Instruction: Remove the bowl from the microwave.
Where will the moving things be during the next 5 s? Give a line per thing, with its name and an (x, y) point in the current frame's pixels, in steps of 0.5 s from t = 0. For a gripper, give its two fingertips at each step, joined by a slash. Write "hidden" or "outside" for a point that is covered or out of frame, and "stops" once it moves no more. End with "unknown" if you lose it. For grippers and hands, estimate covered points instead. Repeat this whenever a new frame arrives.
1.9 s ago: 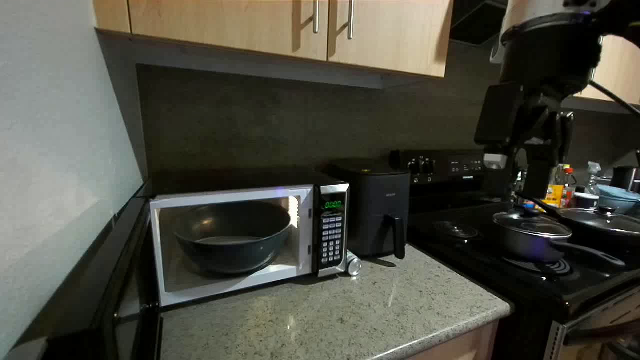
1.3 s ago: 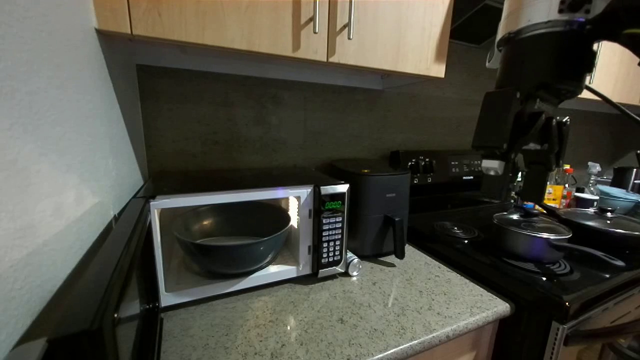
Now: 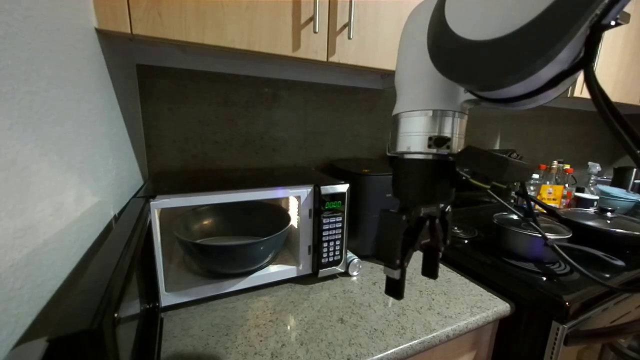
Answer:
black two-finger gripper: (394, 296)/(430, 276) (342, 297)/(386, 292) (290, 291)/(342, 304) (261, 249)/(303, 280) (261, 232)/(295, 266) (261, 224)/(291, 258) (259, 216)/(287, 252) (253, 214)/(280, 249) (250, 220)/(272, 249) (253, 231)/(266, 250) (257, 241)/(262, 251)

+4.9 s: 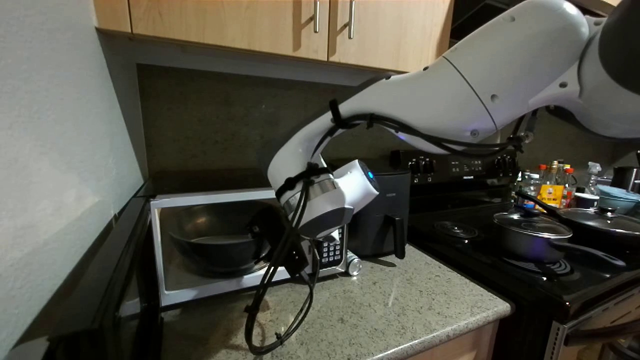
large dark teal bowl: (227, 238) (235, 248) (243, 257) (251, 267) (269, 278) (287, 289) (306, 296) (389, 283) (413, 275) (425, 269) (418, 267)
black two-finger gripper: (255, 240)/(260, 250) (269, 247)/(274, 256) (282, 254)/(289, 263) (296, 262)/(303, 270) (314, 272)/(321, 280) (331, 281)/(338, 289) (351, 285)/(358, 294) (424, 278)/(431, 287) (447, 270)/(453, 279) (456, 266)/(462, 274) (447, 267)/(457, 279)

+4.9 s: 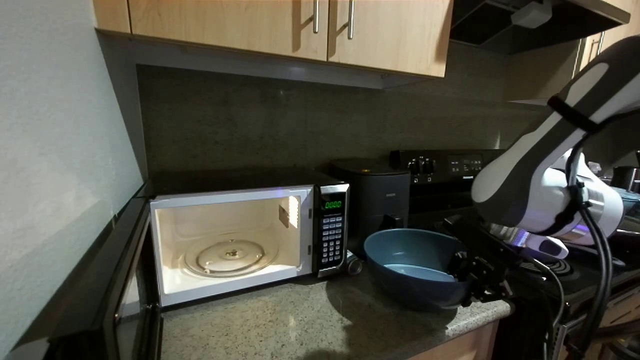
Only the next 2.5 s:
large dark teal bowl: (420, 268) (412, 265) (405, 262) (406, 265) (407, 267) (408, 270)
black two-finger gripper: (449, 269)/(456, 277) (443, 263)/(461, 283) (437, 257)/(465, 290) (434, 234)/(462, 270) (430, 211)/(460, 250) (427, 190)/(457, 231)

